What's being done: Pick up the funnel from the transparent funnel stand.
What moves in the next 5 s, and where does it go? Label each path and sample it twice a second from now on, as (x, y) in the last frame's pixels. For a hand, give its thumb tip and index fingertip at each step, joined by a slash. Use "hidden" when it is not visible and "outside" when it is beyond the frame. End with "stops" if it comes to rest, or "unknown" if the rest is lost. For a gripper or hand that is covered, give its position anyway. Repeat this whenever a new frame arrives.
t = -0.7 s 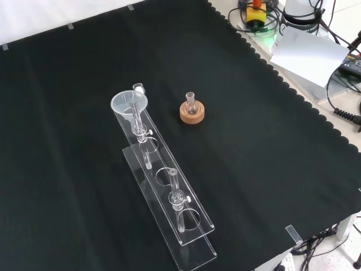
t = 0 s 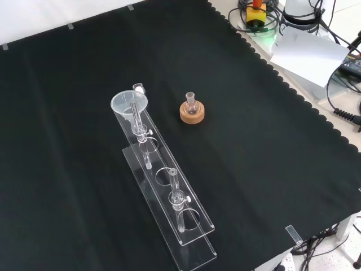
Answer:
five-fingered robot hand: outside outside outside outside outside (145, 68)/(96, 62) (153, 80)/(100, 77) (164, 90)/(107, 93) (165, 96)/(107, 101) (163, 101)/(105, 106) (161, 105)/(103, 111)

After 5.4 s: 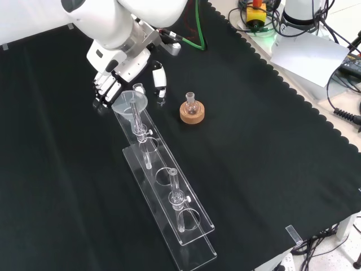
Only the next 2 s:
translucent plastic funnel: (130, 108) (130, 108) (133, 107) (130, 88) (128, 58)
five-fingered robot hand: (160, 107)/(102, 113) (158, 109)/(101, 116) (157, 108)/(105, 116) (155, 91)/(105, 93) (155, 63)/(101, 62)

